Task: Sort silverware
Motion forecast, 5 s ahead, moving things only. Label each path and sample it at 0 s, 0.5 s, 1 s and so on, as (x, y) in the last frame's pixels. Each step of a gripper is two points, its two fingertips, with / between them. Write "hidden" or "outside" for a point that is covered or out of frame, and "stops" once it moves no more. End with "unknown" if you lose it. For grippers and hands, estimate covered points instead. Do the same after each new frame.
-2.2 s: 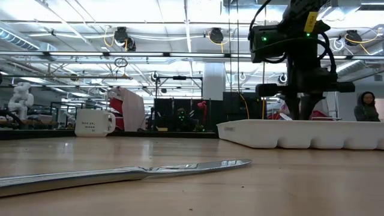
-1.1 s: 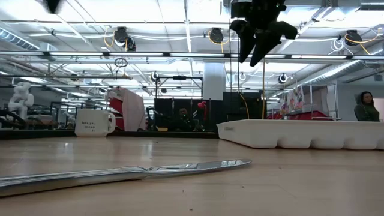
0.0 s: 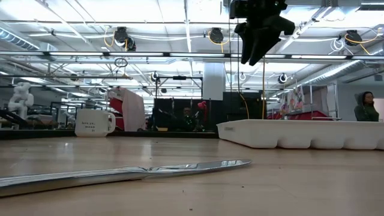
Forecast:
robot's right gripper: (250, 66)/(243, 64) (249, 64)/(244, 64) (249, 65)/(244, 64) (249, 65)/(244, 64) (249, 65)/(244, 64) (245, 63)/(240, 63) stops

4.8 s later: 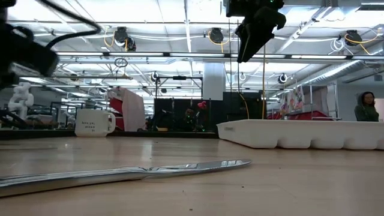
silver table knife: (20, 148) (23, 147) (26, 147) (27, 146) (27, 146) (28, 147) (30, 147) (54, 148) (96, 153) (103, 151) (100, 153)
robot's left gripper: outside (11, 115)/(11, 115) outside outside outside outside outside (22, 154)/(22, 154) (109, 134)/(109, 134) (82, 112)/(82, 112) (48, 102)/(48, 102)
robot's right gripper: (242, 62)/(238, 62) (228, 51)/(225, 57) (149, 68)/(151, 74) (112, 64)/(117, 70) (133, 73)/(135, 79) (146, 75)/(144, 82) (152, 79)/(149, 85) (156, 82)/(153, 88) (166, 85)/(162, 92) (153, 81)/(144, 88) (135, 146)/(127, 147)

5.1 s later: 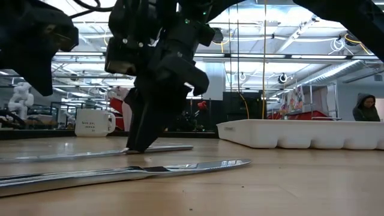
silver table knife: (99, 154) (99, 154) (107, 152) (141, 148) (174, 145) (170, 146) (170, 147) (169, 143) (170, 133) (170, 124) (197, 93)
robot's left gripper: (48, 97)/(48, 97) (41, 94)/(41, 94) (34, 94)/(34, 94) (27, 94)/(27, 94) (31, 93)/(31, 93) (33, 93)/(33, 93) (33, 93)/(33, 93) (32, 93)/(33, 93) (34, 93)/(34, 93) (36, 93)/(36, 92) (38, 92)/(39, 92)
robot's right gripper: (134, 146)/(127, 146) (162, 179)/(153, 173) (164, 177)/(163, 176) (166, 153)/(166, 153) (181, 127)/(181, 127) (173, 130)/(171, 130) (170, 153)/(168, 150) (176, 167)/(176, 167) (172, 151)/(172, 151) (170, 131)/(170, 131) (181, 88)/(181, 88)

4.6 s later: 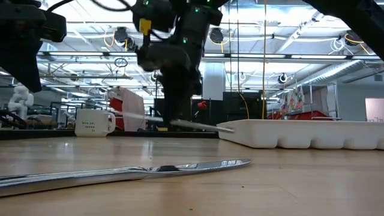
silver table knife: (170, 122) (203, 85) (249, 74) (283, 96) (290, 116) (294, 119) hidden hidden hidden hidden hidden
robot's right gripper: (167, 123)/(167, 123) (194, 84)/(194, 84) (246, 69)/(246, 69) (279, 94)/(279, 94) (287, 117)/(287, 117) (293, 121)/(294, 121) (292, 136)/(295, 136) (273, 110)/(282, 113) (220, 31)/(218, 41) (153, 34)/(145, 42) (130, 89)/(116, 90)

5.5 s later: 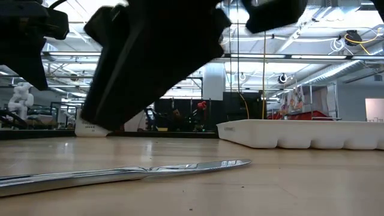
silver knife with ridged handle: (119, 174) (121, 174) (163, 169) (215, 161) (244, 156) (249, 154) (248, 153) (245, 152) (245, 151) (241, 103) (269, 74)
robot's right gripper: (98, 125)/(87, 120) outside/(139, 214) outside (205, 187)/(205, 187) (235, 124)/(235, 123) (223, 115)/(223, 115) (230, 151)/(234, 148) (243, 184)/(245, 181) (232, 159)/(232, 159) (229, 107)/(229, 107) (264, 74)/(264, 74)

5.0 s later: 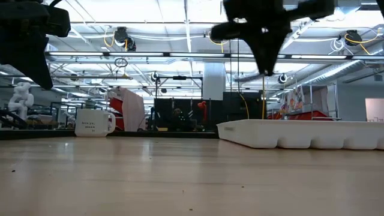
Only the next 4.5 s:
silver knife with ridged handle: (269, 74) (316, 96) (308, 117) (298, 120) hidden hidden hidden hidden hidden hidden
robot's left gripper: (49, 89)/(50, 89) (54, 88)/(55, 87) (69, 88)/(69, 87) (72, 89)/(73, 89) (72, 89)/(72, 89) (71, 89)/(72, 89) (71, 89)/(72, 89) (76, 85)/(76, 85) outside outside
robot's right gripper: (264, 74)/(264, 74) (314, 90)/(314, 90) (304, 114)/(304, 114) (297, 121)/(297, 121) (294, 129)/(294, 129) (299, 138)/(298, 138) (304, 135)/(292, 134) (280, 91)/(270, 92) outside outside

